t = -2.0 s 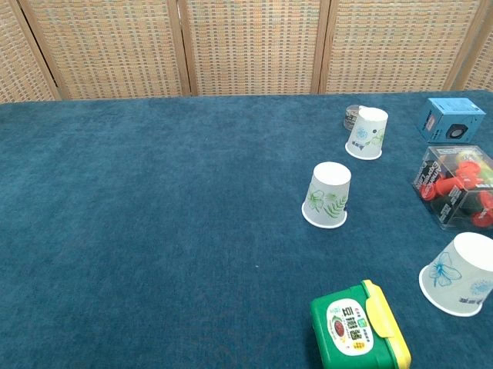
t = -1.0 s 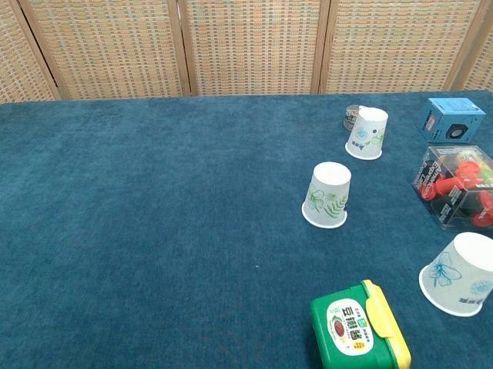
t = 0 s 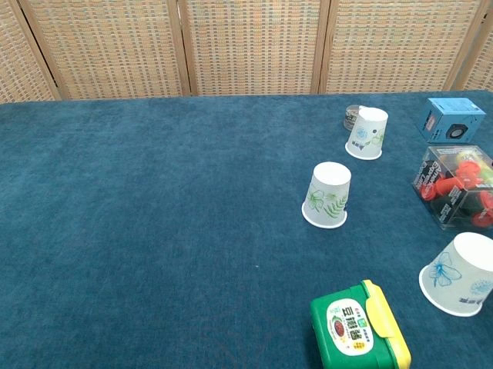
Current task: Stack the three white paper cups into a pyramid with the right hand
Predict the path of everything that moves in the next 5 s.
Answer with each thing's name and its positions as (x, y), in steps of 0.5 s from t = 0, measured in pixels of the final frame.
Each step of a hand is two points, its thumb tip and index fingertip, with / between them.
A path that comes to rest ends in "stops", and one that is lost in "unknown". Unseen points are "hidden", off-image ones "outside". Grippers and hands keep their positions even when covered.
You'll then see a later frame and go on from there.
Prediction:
white paper cup with blue flowers: (460, 274) (460, 274) (460, 274) (460, 274) (460, 274) (461, 272) (451, 246) (410, 218) (394, 212) (386, 198) (379, 196)
right robot hand: outside (491, 277)/(446, 201) (489, 280)/(434, 204) (490, 285)/(440, 218) (484, 286)/(444, 230) (484, 283)/(457, 238) (472, 257)/(446, 212) (425, 226)/(401, 185) (404, 218)/(383, 182) (394, 203)/(376, 169) (387, 200)/(370, 167)

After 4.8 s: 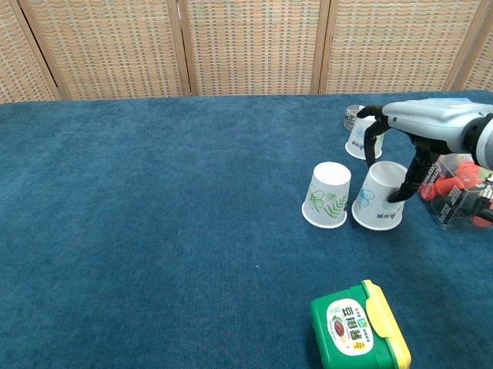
right robot hand: (388, 200)/(371, 167) (384, 199)/(367, 167) (386, 201)/(359, 147) (393, 202)/(356, 129) (407, 172)/(367, 96) (399, 136)/(364, 65) (382, 125)/(354, 68) (372, 129)/(351, 83) (379, 133)/(360, 93) (382, 138)/(368, 103) (379, 141)/(368, 111)

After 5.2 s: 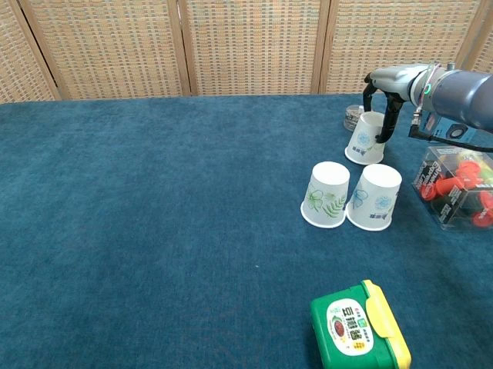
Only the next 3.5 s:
white paper cup with blue and green flowers: (367, 138) (363, 114) (395, 88) (396, 110) (363, 140) (358, 153) stops
right robot hand: (377, 141)/(367, 112) (374, 116)/(364, 85) (411, 94)/(398, 51) (414, 116)/(397, 71) (381, 146)/(362, 102) (373, 160)/(355, 117) (382, 155)/(355, 106) (415, 134)/(381, 68)

